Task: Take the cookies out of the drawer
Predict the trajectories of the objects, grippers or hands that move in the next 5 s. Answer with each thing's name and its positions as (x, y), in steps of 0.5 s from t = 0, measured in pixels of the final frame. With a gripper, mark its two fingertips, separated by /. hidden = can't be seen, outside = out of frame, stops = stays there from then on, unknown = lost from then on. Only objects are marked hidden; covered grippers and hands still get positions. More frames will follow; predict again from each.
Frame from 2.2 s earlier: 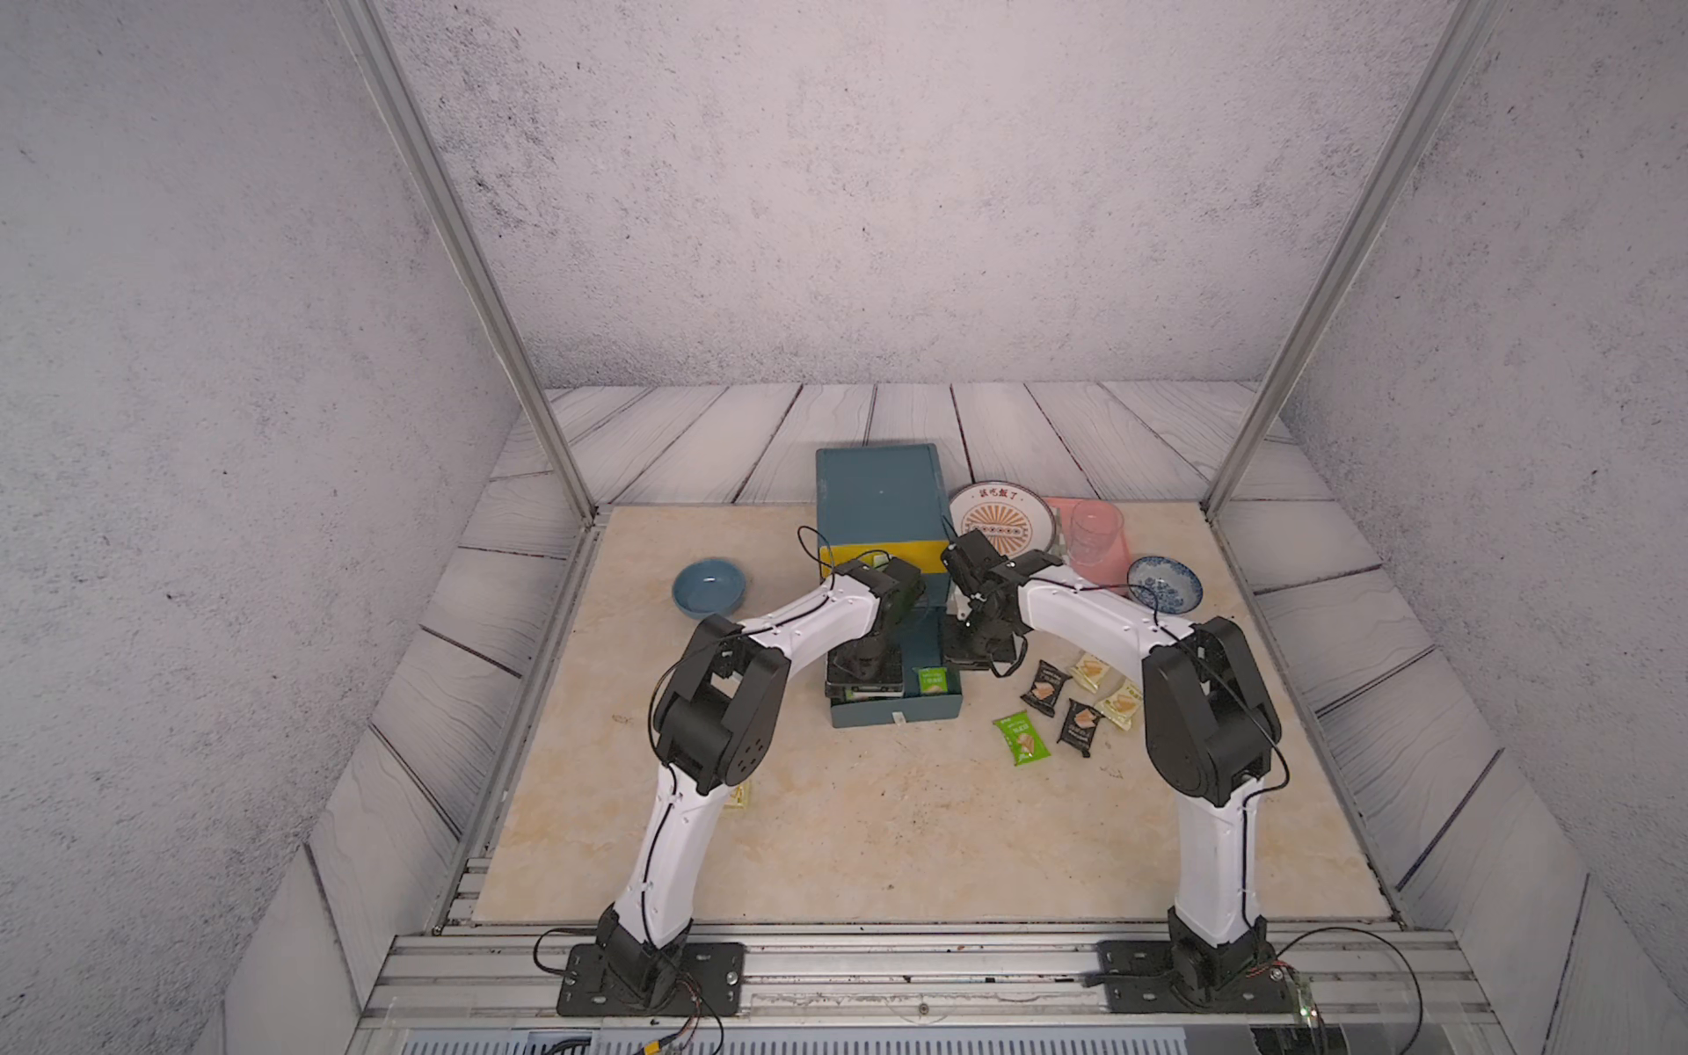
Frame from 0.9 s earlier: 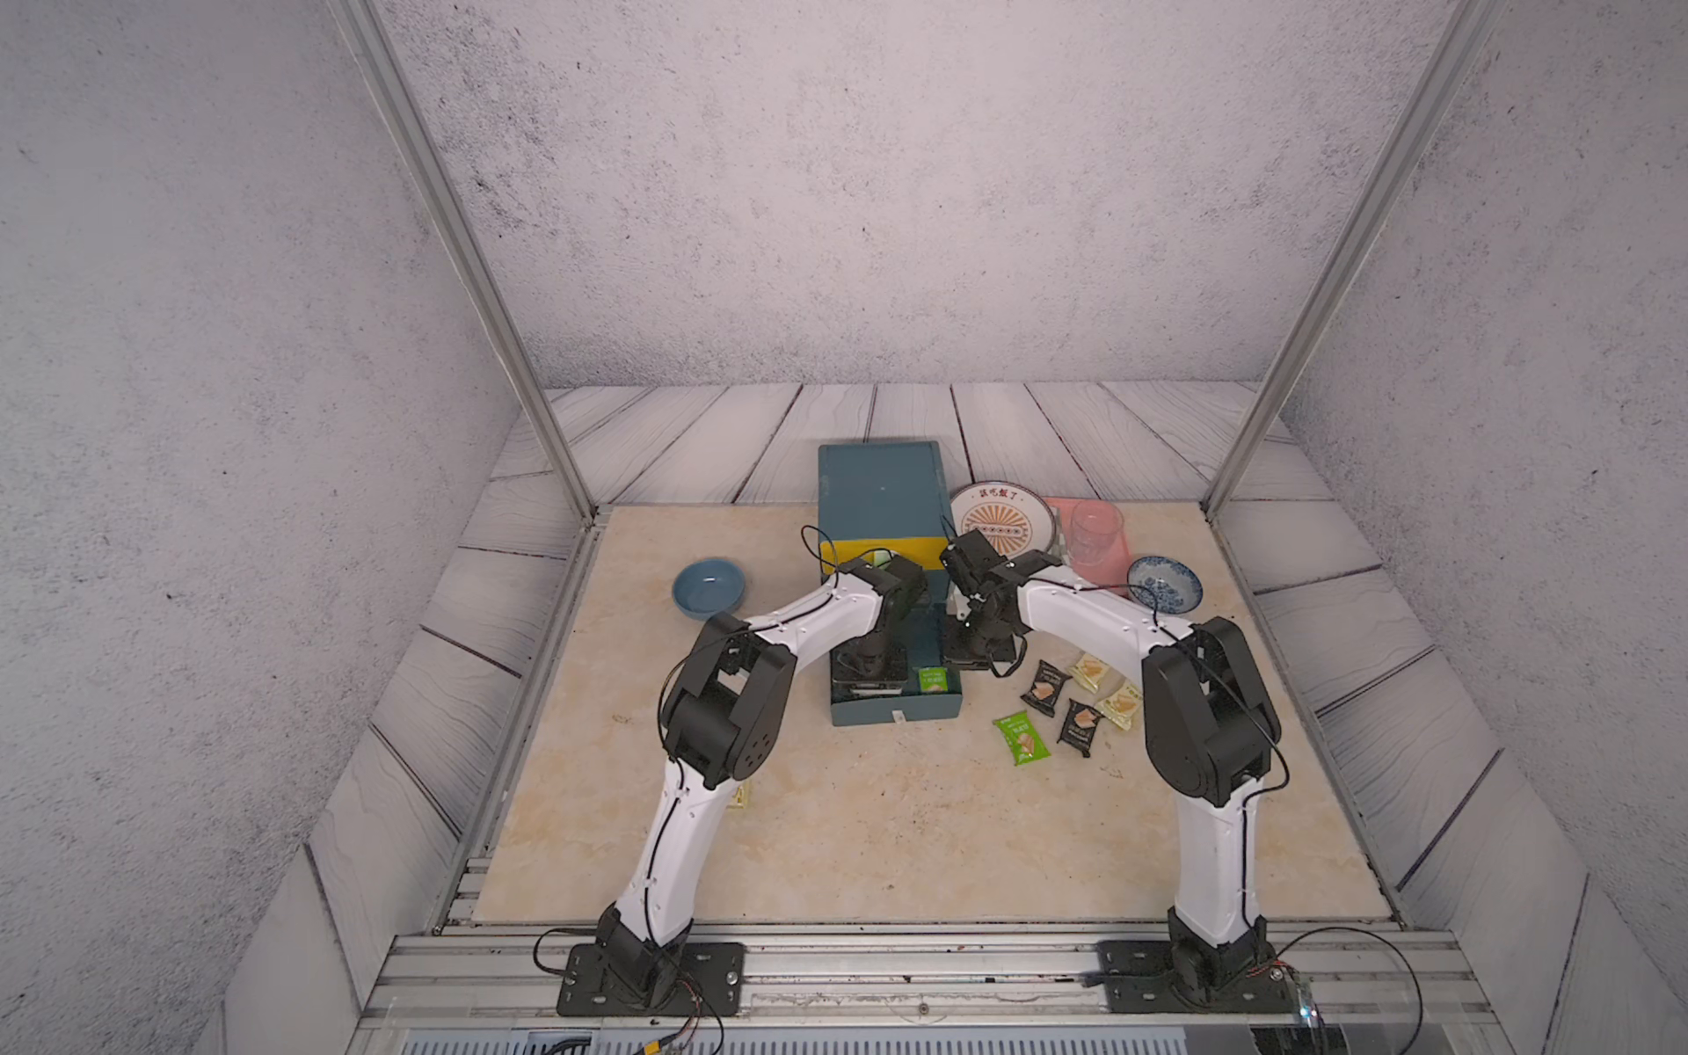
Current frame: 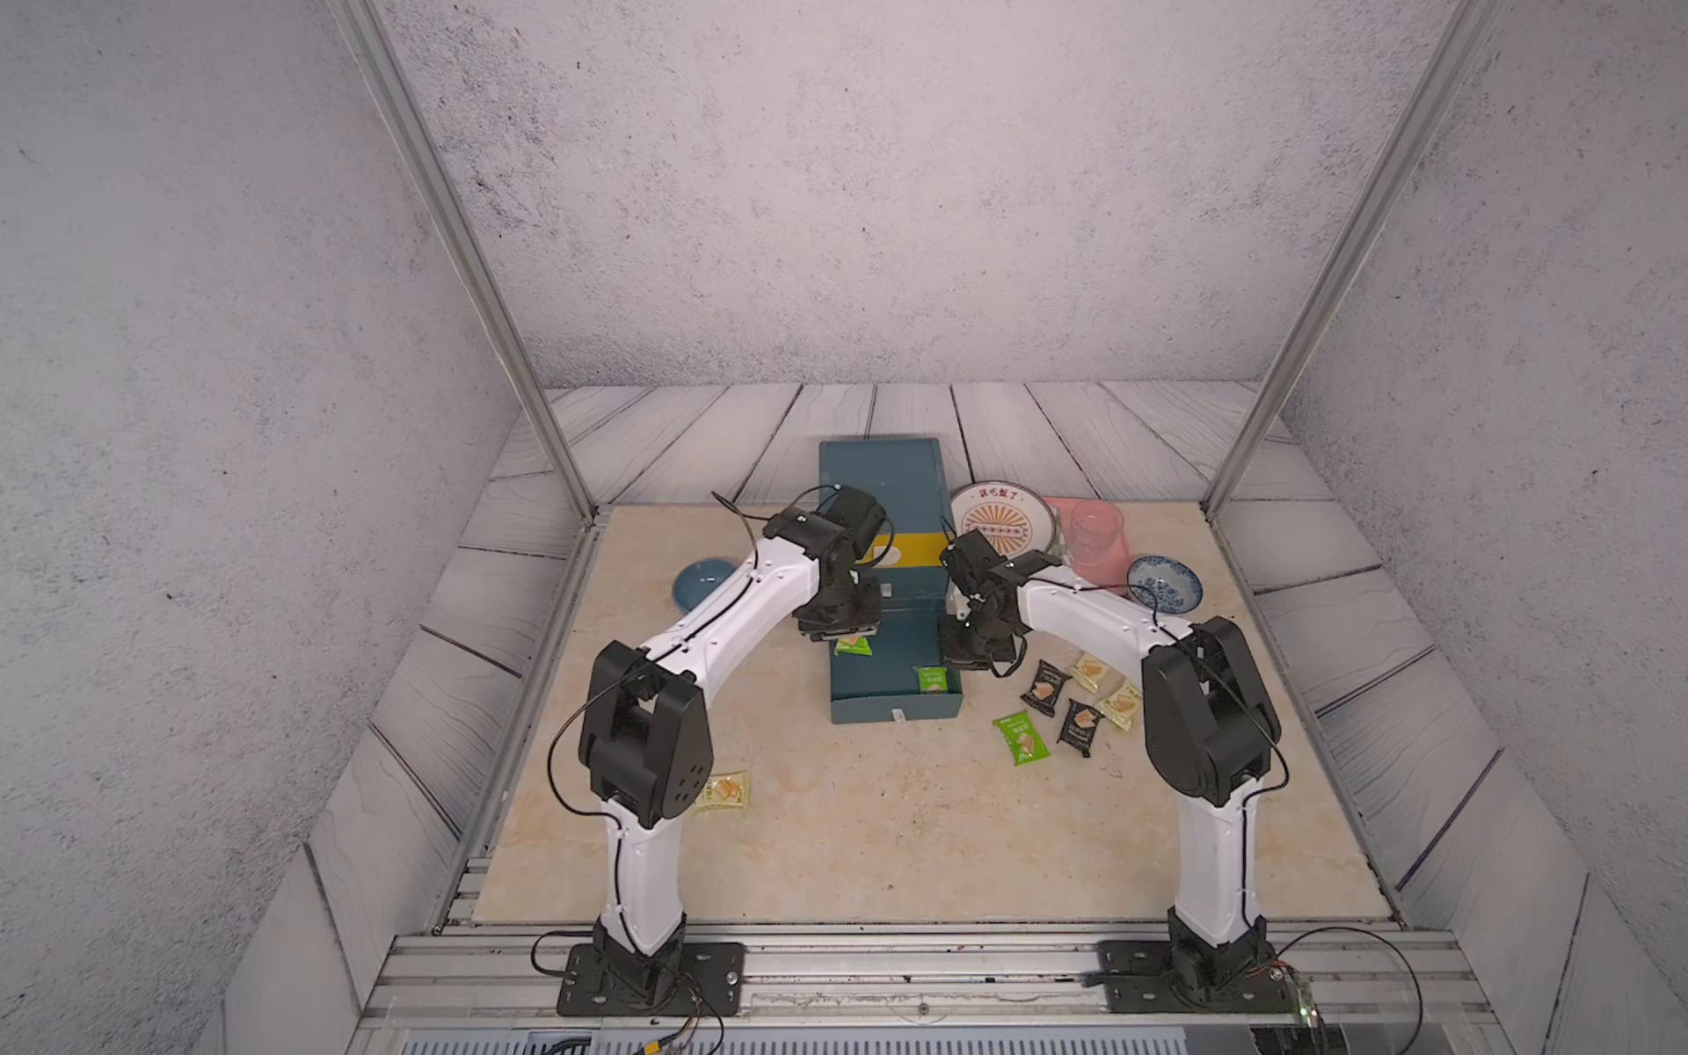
green cookie packet: (852, 644) (754, 678) (725, 695) stops
robot's left gripper: (841, 635)/(867, 632) (735, 670)/(762, 663) (709, 692)/(750, 678) (792, 662)/(834, 649) (818, 666)/(847, 658) (832, 679)/(838, 677) stops
robot's right gripper: (953, 666)/(954, 666) (954, 665)/(955, 665) (955, 666)/(956, 666) (955, 664)/(955, 664) (954, 662)/(955, 662) (954, 662)/(955, 662) (955, 661)/(984, 662) (934, 654)/(963, 654) (907, 675)/(937, 675) (905, 697)/(945, 696) (905, 702)/(947, 699)

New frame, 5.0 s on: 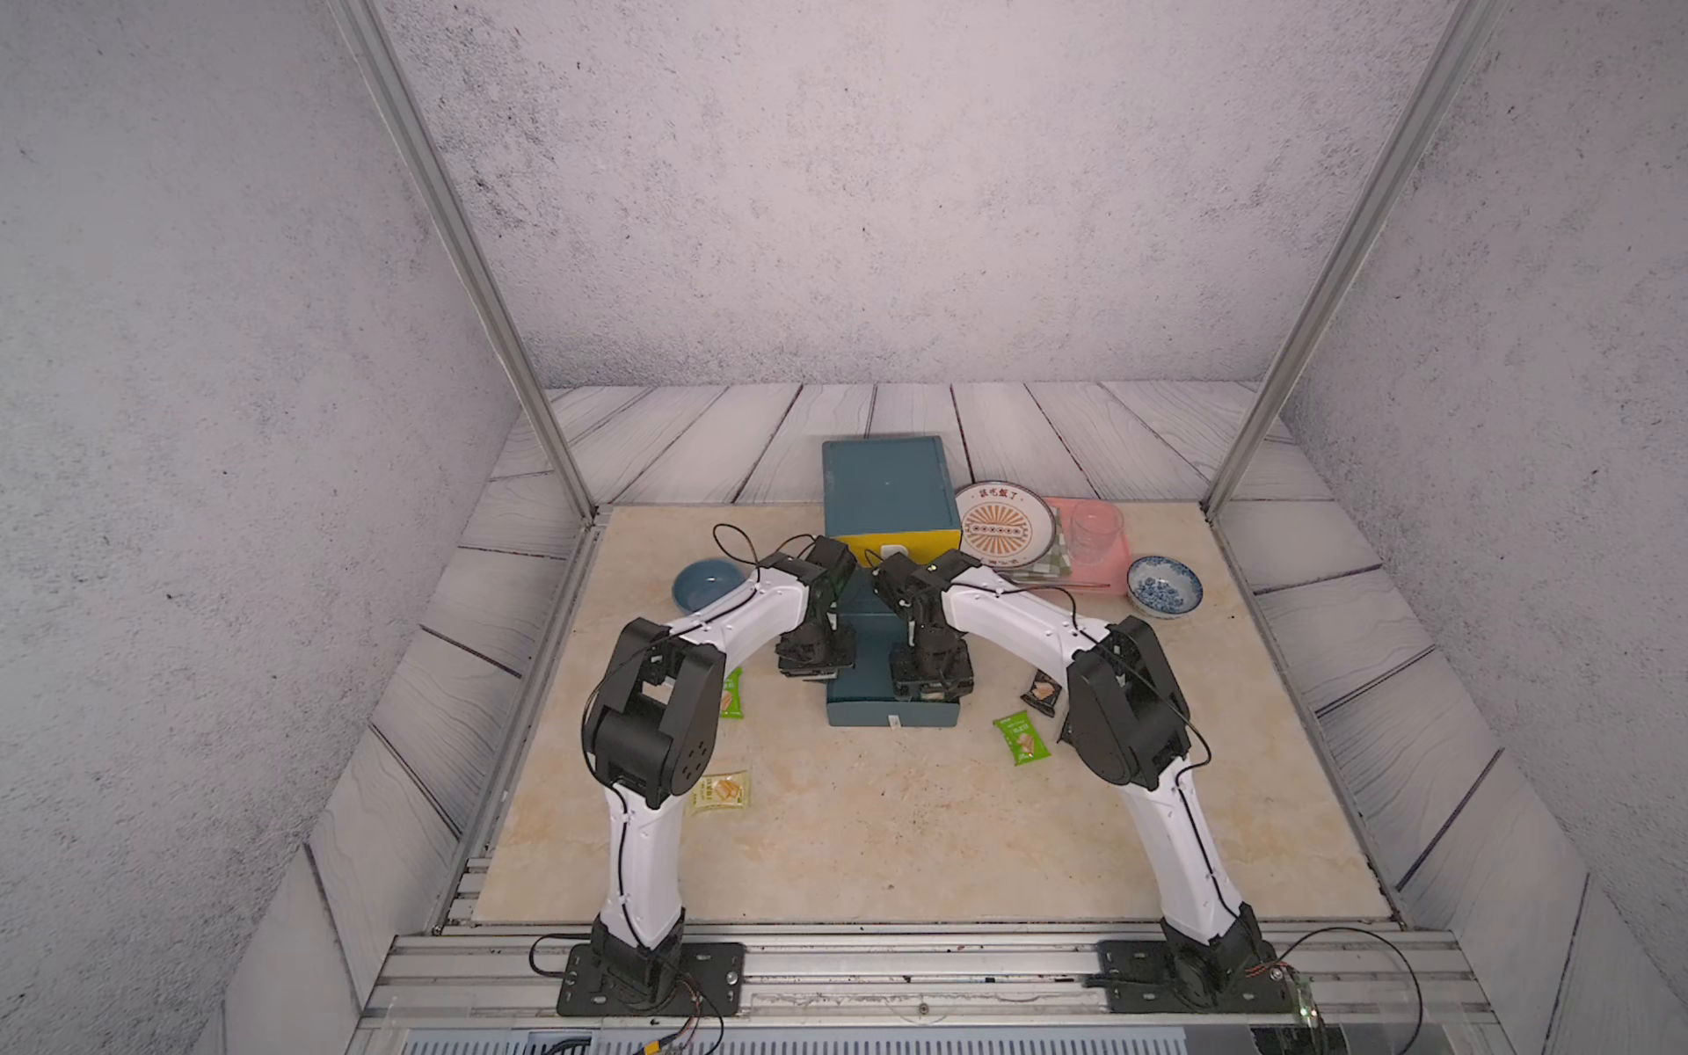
robot's right gripper: (906, 702)/(947, 699) (904, 701)/(949, 698) (916, 702)/(947, 700) (919, 689)/(938, 687) (915, 673)/(940, 670) (912, 690)/(952, 684) (910, 695)/(948, 688) (909, 693)/(940, 689) (914, 692)/(937, 688) (915, 677)/(936, 674) (917, 652)/(937, 650)

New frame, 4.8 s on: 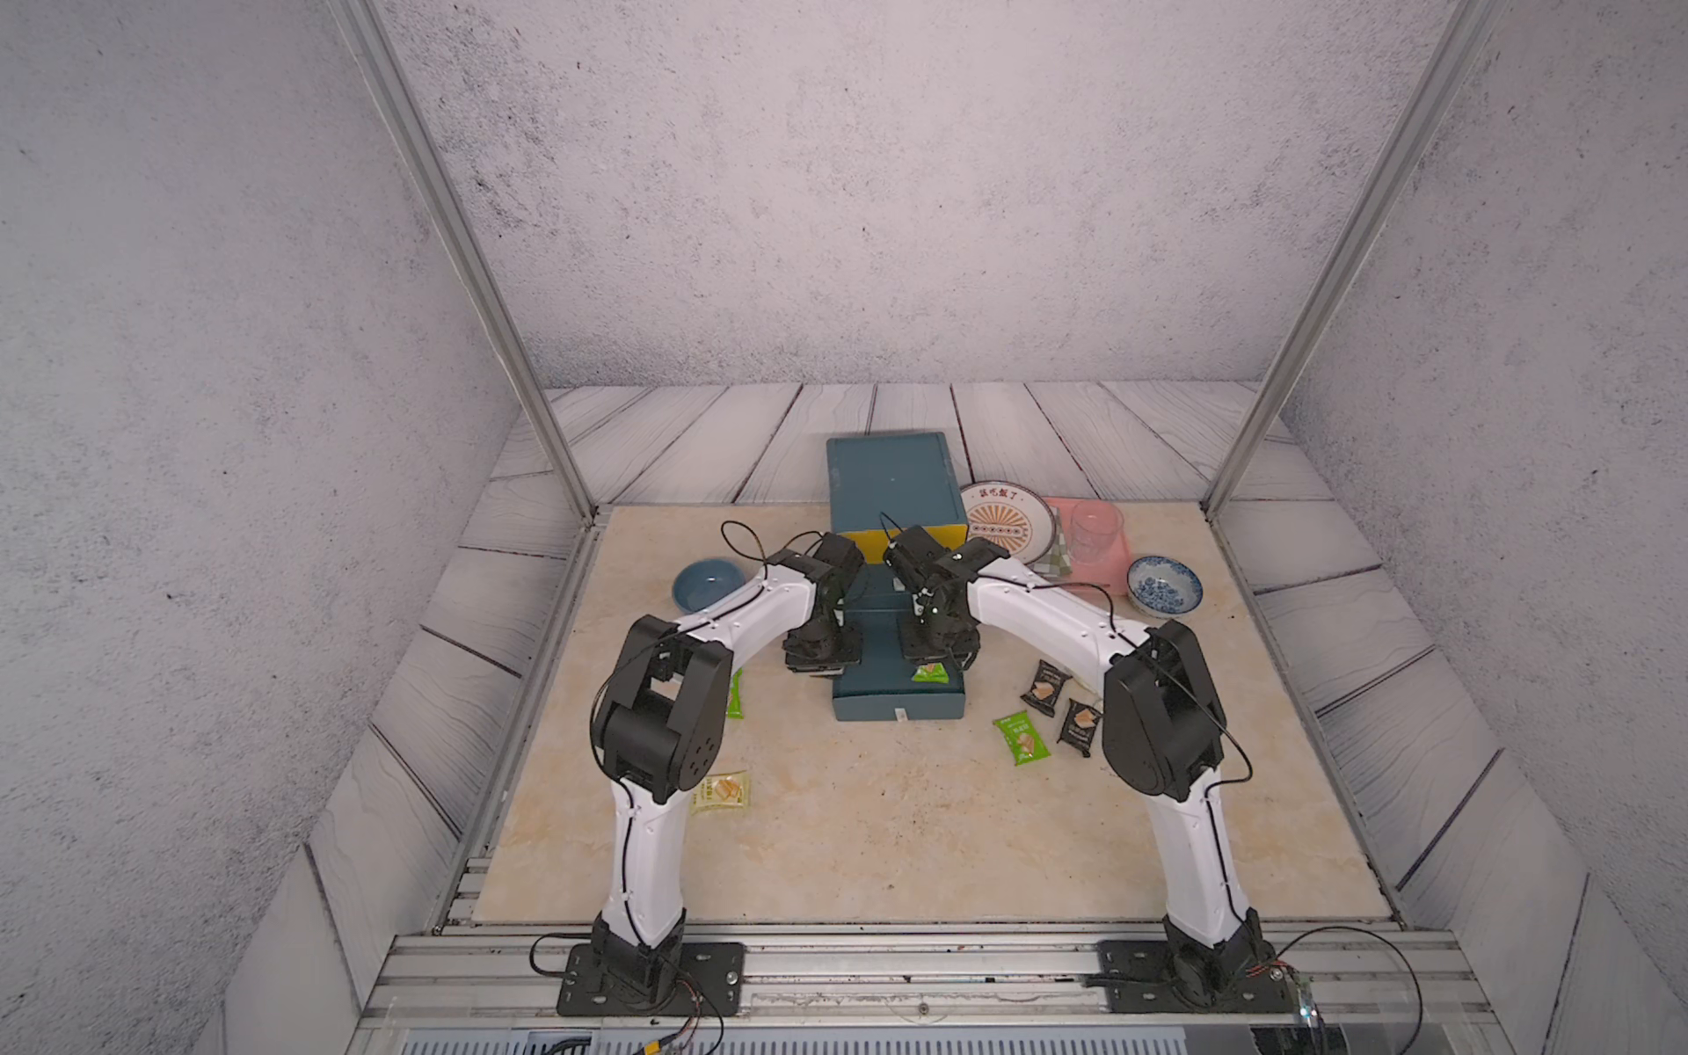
green cookie packet: (928, 673) (959, 653) (1008, 643) (1008, 659) stops
teal drawer: (899, 665) (899, 665) (899, 665) (898, 664) (896, 661) (894, 659) (893, 658) (892, 657) (891, 648) (890, 626) (889, 604)
robot's left gripper: (838, 676)/(840, 675) (838, 676)/(839, 675) (838, 675)/(839, 675) (838, 674)/(839, 674) (832, 665)/(847, 664) (824, 627)/(856, 622) (840, 723)/(853, 720) (891, 726)/(891, 726) (883, 680)/(883, 680) (885, 629)/(885, 629) (873, 607)/(874, 606)
robot's right gripper: (916, 660)/(936, 657) (927, 638)/(948, 637) (1005, 630)/(1027, 632) (993, 653)/(1025, 657) (998, 589)/(1036, 595) (963, 513)/(995, 522) (945, 502)/(973, 512) (943, 512)/(966, 518) stops

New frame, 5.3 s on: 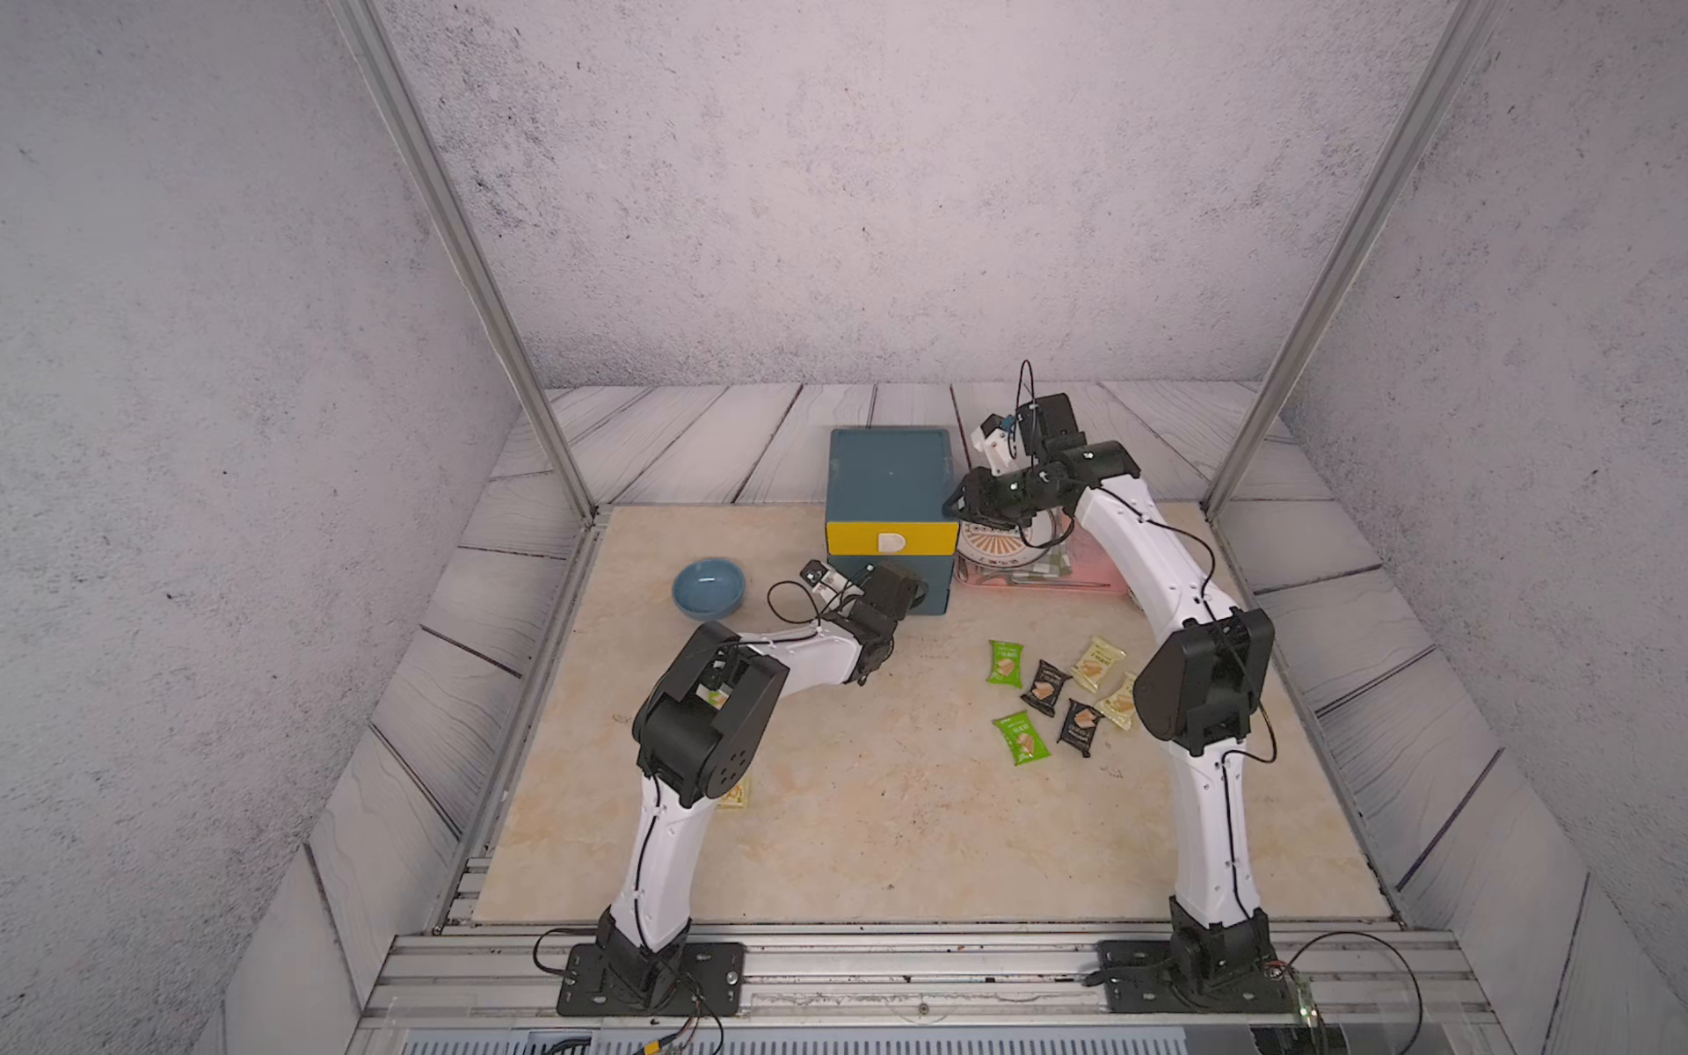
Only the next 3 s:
robot's left gripper: (865, 599)/(867, 596) (867, 628)/(877, 617) (845, 609)/(872, 592) (609, 572)/(676, 538) (595, 683)/(661, 658) (620, 668)/(684, 653) (621, 661)/(685, 648)
robot's right gripper: (941, 513)/(958, 517) (941, 513)/(957, 517) (947, 517)/(980, 522) (1091, 567)/(1167, 568) (1116, 649)/(1188, 659) stops

